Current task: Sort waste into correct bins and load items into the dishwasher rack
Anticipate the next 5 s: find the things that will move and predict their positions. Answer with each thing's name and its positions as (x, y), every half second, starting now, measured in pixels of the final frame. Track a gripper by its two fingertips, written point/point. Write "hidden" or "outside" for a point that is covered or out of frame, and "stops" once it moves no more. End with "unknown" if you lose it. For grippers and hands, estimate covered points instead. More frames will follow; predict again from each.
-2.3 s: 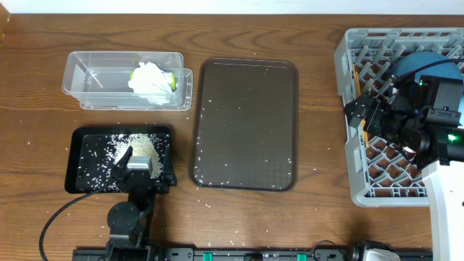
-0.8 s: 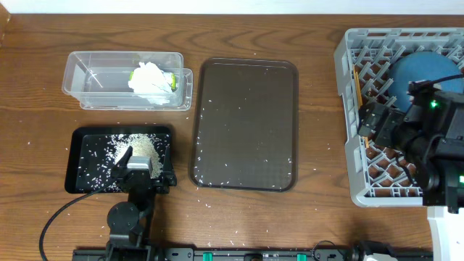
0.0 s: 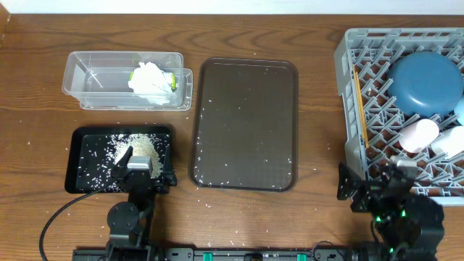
robot's right gripper: (341, 163)/(379, 166) (334, 160)/(369, 158) (330, 152)/(365, 147) (335, 147)/(371, 144) (336, 148)/(373, 146) (342, 145)/(380, 146) (340, 147)/(379, 148) stops

